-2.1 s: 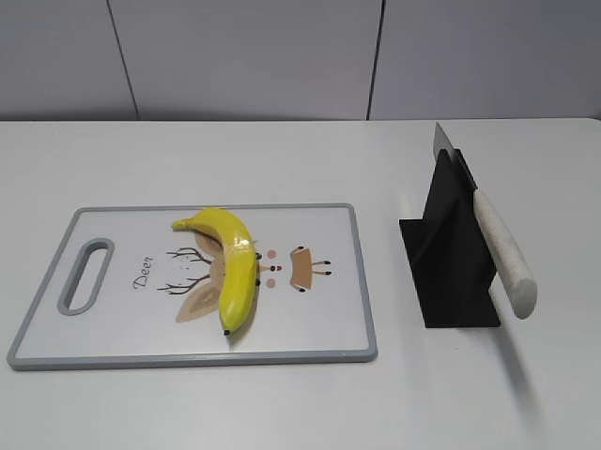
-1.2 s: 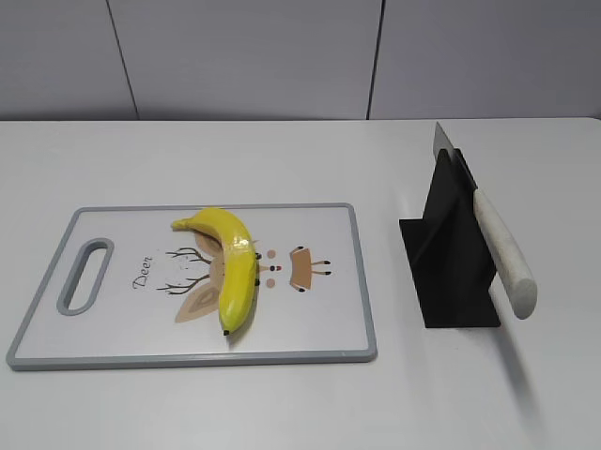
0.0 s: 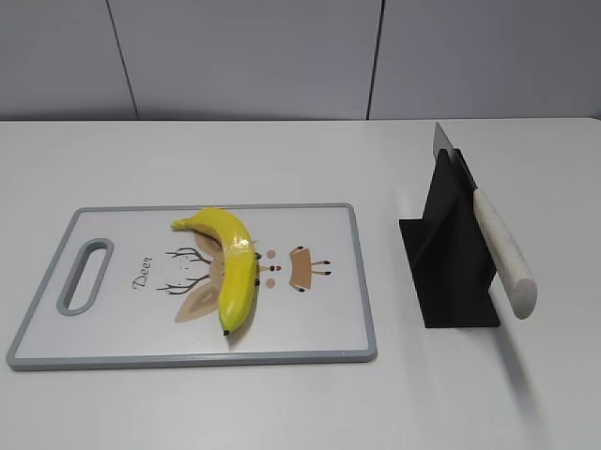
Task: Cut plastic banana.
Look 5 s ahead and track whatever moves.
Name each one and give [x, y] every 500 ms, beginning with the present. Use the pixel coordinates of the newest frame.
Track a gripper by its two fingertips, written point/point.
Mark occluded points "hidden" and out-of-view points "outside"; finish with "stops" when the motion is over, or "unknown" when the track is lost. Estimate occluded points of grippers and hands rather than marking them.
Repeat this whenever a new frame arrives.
white-handled kitchen knife: [488, 225] [488, 225] [488, 225] [488, 225] [489, 222] [491, 214] [493, 206] [493, 148] [491, 56] [418, 33] [349, 95]
robot's left gripper: outside outside outside outside outside outside outside outside outside outside outside/[5, 59]
robot's right gripper: outside outside [599, 259]/outside [500, 254]/[571, 250] [473, 280]/[535, 277] [472, 292]/[519, 291] [486, 290]/[505, 290] [507, 237]/[527, 238] [518, 146]/[536, 141] [469, 92]/[481, 82] [434, 138]/[436, 126]

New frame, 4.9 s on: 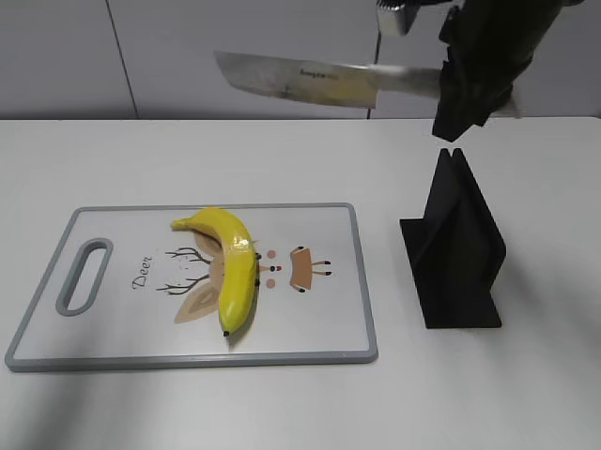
white-handled kitchen knife: [362, 84] [286, 149] [276, 158] [273, 168] [277, 203] [278, 206] [273, 162] [281, 181] [287, 182] [307, 139] [334, 105]
robot's left gripper: outside [146, 81]/[146, 134] [173, 132]/[171, 178] [170, 167]/[170, 168] [188, 241]/[188, 242] [188, 240]/[188, 241] [162, 180]/[162, 180] [161, 157]/[162, 189] [113, 100]/[136, 149] outside outside
robot's right gripper: [445, 129]/[448, 117] [386, 177]/[384, 165] [366, 185]/[364, 174] [360, 184]/[358, 173] [348, 246]/[347, 235] [352, 244]/[350, 234] [356, 184]/[354, 172] [361, 185]/[360, 174] [364, 184]/[363, 174] [363, 156]/[367, 147] [378, 121]/[387, 114]

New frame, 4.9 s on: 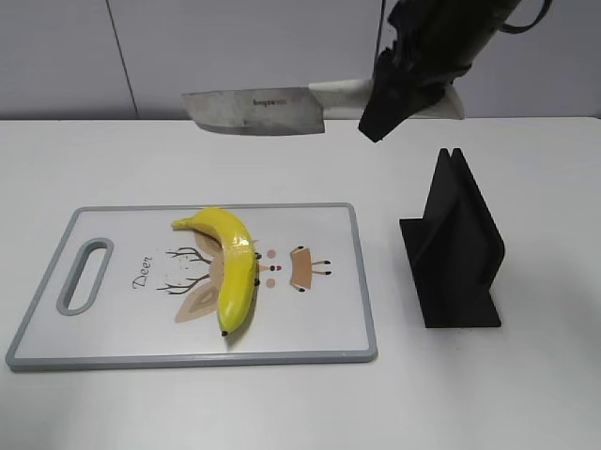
white-handled kitchen knife: [321, 106] [373, 100] [465, 126] [532, 150] [517, 185] [495, 217] [490, 226] stops
robot's right gripper: [372, 129]/[380, 121] [403, 129]/[416, 124] [479, 164]/[497, 162] [540, 192]/[561, 194] [513, 220]/[533, 223] [486, 244]/[506, 247] [467, 250]/[542, 254] [589, 339]/outside outside outside outside

